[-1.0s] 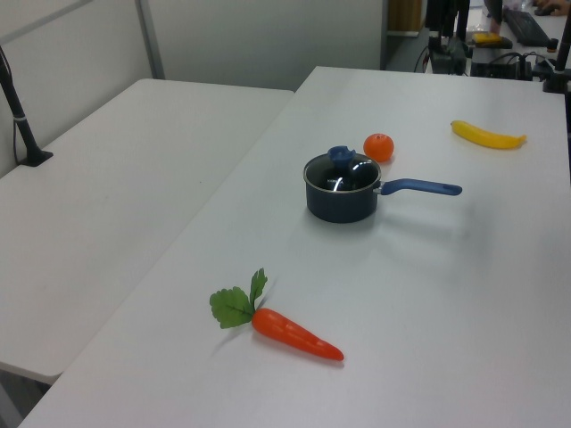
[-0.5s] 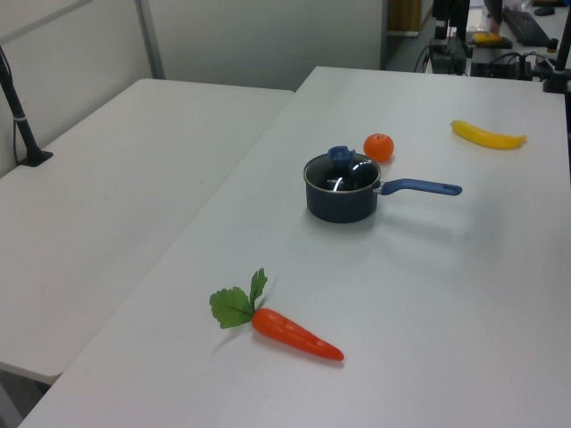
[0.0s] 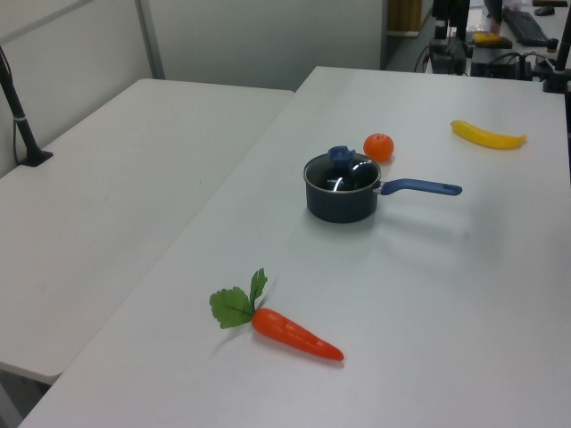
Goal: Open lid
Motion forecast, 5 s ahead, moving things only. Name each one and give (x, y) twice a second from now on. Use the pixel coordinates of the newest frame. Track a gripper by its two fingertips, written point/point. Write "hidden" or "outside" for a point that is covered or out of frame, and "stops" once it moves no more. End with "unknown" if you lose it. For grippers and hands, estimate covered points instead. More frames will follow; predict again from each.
glass lid with blue knob: (343, 170) (343, 170) (343, 170) (343, 170) (343, 170) (343, 170) (343, 170) (343, 170) (343, 169) (358, 148) (409, 122)
gripper: (454, 28)/(440, 39) (452, 29)/(439, 40) (440, 42)/(427, 52) (391, 62)/(370, 69) (362, 106)/(341, 116) (348, 137)/(326, 149) (349, 143)/(327, 155) (352, 150)/(332, 161) (350, 152)/(335, 161) (363, 129)/(348, 137) (414, 103)/(403, 111)

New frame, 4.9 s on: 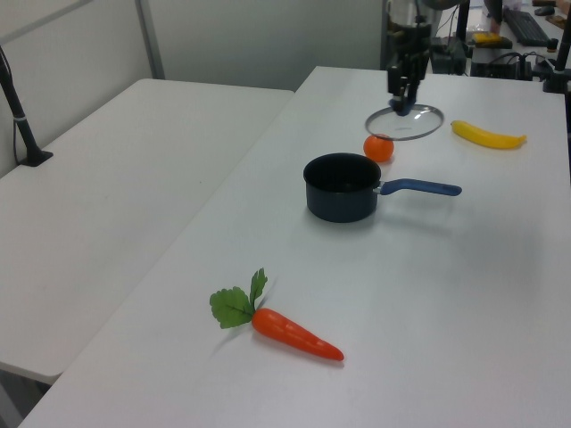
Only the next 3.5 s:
glass lid with blue knob: (404, 121) (446, 124) (438, 149) (428, 167) stops
gripper: (408, 104)/(396, 111) (451, 107)/(441, 115) (445, 132)/(435, 140) (433, 153)/(423, 161) (432, 154)/(421, 163) (432, 123)/(413, 135) (438, 68)/(421, 79) (443, 70)/(428, 82)

